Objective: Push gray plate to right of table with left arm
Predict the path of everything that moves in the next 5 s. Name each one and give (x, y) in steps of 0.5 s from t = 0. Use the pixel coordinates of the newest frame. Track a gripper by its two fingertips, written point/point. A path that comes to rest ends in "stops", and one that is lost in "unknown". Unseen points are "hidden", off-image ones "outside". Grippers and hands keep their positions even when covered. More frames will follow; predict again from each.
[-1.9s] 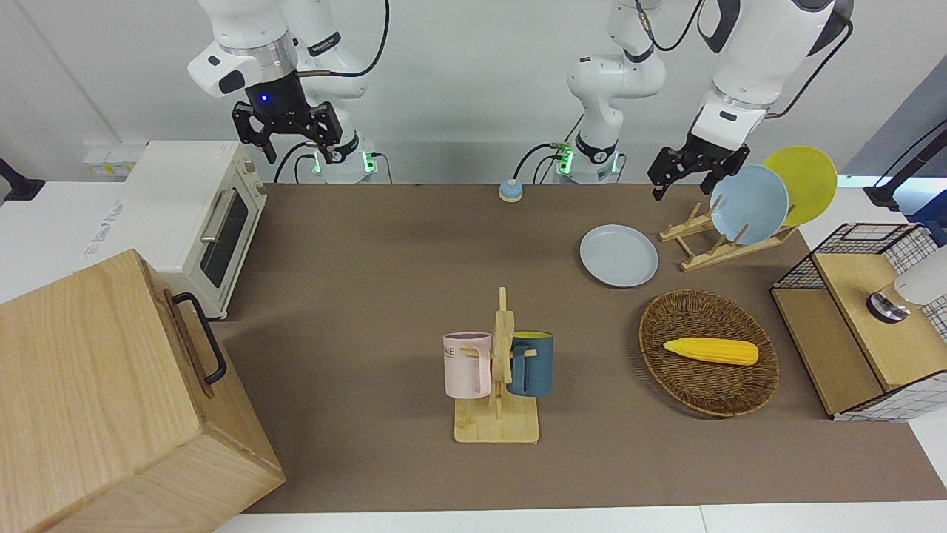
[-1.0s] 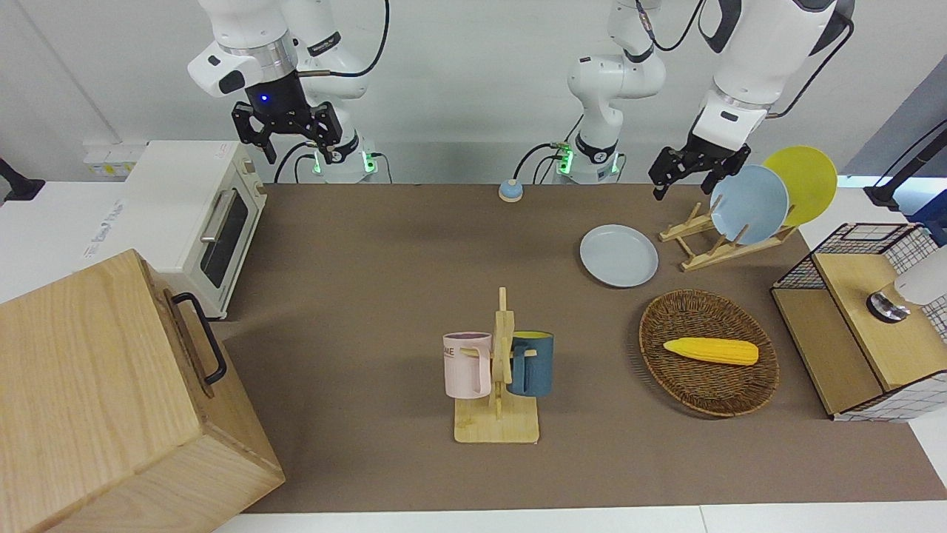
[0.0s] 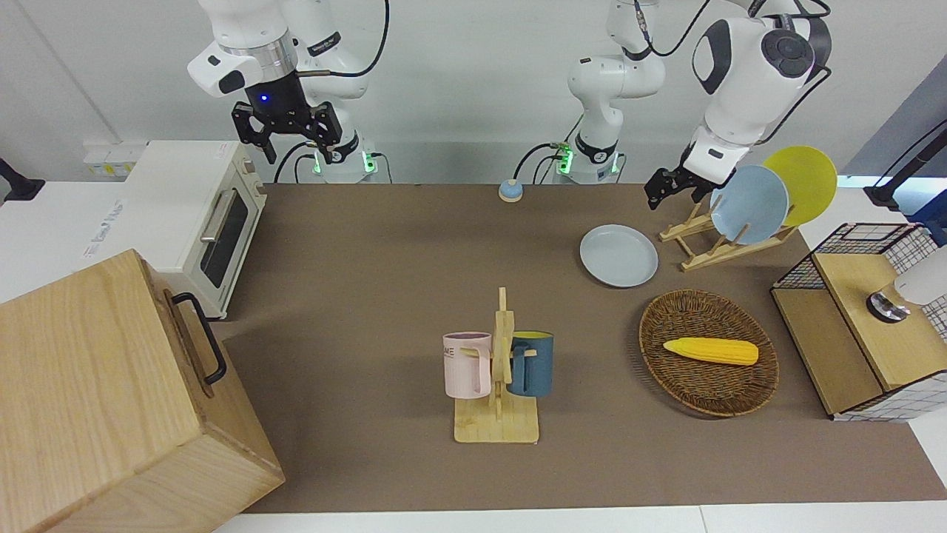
gray plate: (618, 256) (618, 256) (618, 256) (618, 256) (618, 256) (618, 256) (618, 256) (617, 256) (616, 257) (600, 257) (567, 254)
robot's left gripper: (647, 210)/(686, 205) (641, 215)/(677, 209) (637, 223)/(670, 217) (631, 230)/(660, 223) (632, 235)/(660, 229) (634, 242)/(658, 237) (635, 249)/(656, 246) (643, 251)/(647, 250) (645, 250)/(646, 250) (633, 251)/(634, 251) (595, 249)/(596, 249)

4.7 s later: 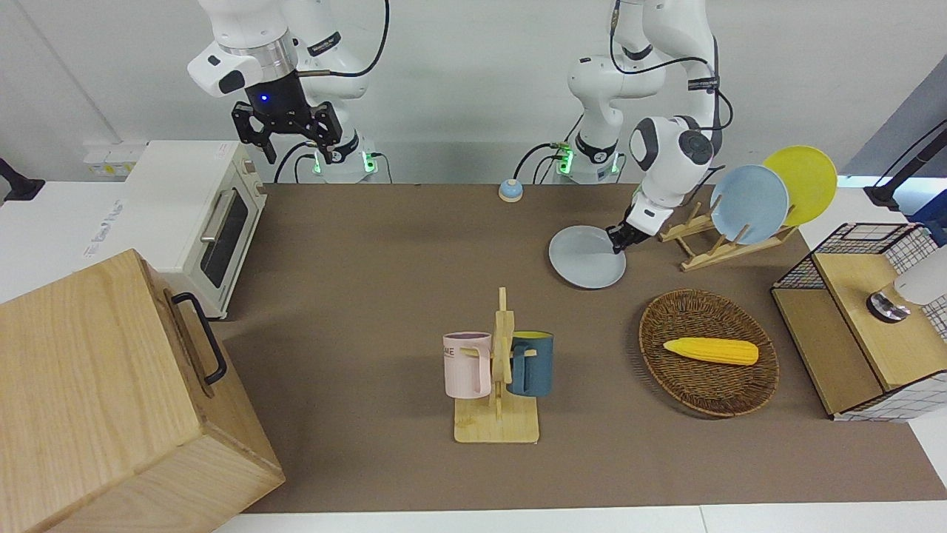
gray plate: (587, 256) (549, 253) (511, 249) (485, 248) (461, 248) (437, 247) (431, 250) stops
robot's left gripper: (615, 251)/(617, 251) (587, 248)/(588, 248) (543, 241)/(544, 241) (512, 238)/(513, 237) (487, 235)/(488, 235) (465, 237)/(466, 237) (457, 242)/(466, 240) (467, 238)/(492, 228) (516, 223)/(548, 213) (597, 224)/(636, 221) (638, 207)/(682, 206)

